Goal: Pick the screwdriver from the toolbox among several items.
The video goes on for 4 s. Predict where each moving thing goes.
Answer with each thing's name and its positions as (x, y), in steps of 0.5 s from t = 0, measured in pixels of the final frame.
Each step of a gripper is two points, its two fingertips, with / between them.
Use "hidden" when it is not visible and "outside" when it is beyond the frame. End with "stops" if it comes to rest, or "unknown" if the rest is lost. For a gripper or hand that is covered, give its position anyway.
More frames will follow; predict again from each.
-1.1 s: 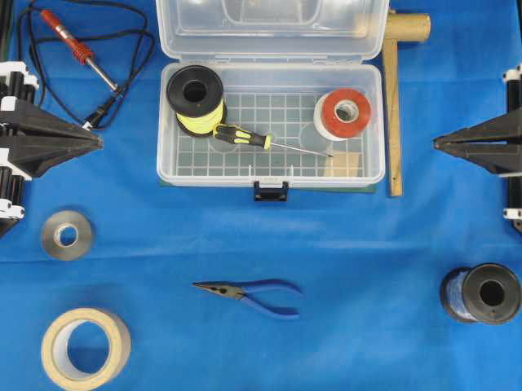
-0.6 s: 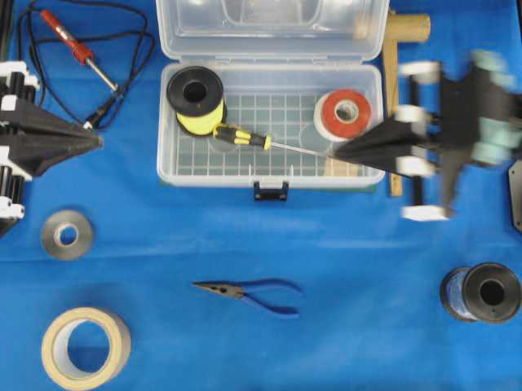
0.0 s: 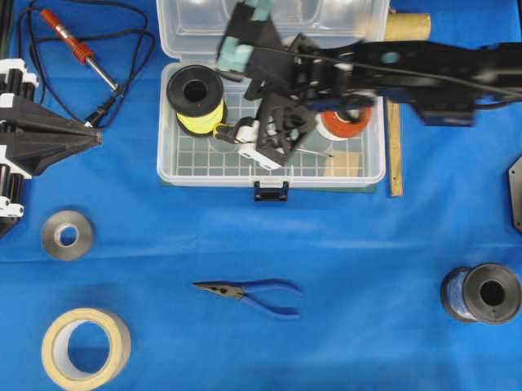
yellow and black screwdriver: (270, 143) (270, 143) (273, 138) (280, 163) (283, 241) (263, 255) (260, 258) stops
robot's left gripper: (91, 138)/(90, 144) (89, 136)/(88, 142) (90, 132)/(89, 138) (91, 125)/(90, 131) (91, 121)/(91, 127) (90, 118)/(90, 124) (88, 114)/(88, 120) (83, 115)/(83, 121) (86, 120)/(86, 126)
robot's right gripper: (233, 138)/(257, 95) (241, 148)/(266, 114) (251, 143)/(262, 128) (265, 119)/(277, 102) (251, 244)/(256, 221) (235, 267)/(238, 247) (240, 276)/(250, 235) (288, 241)/(296, 185) (441, 211)/(437, 151)

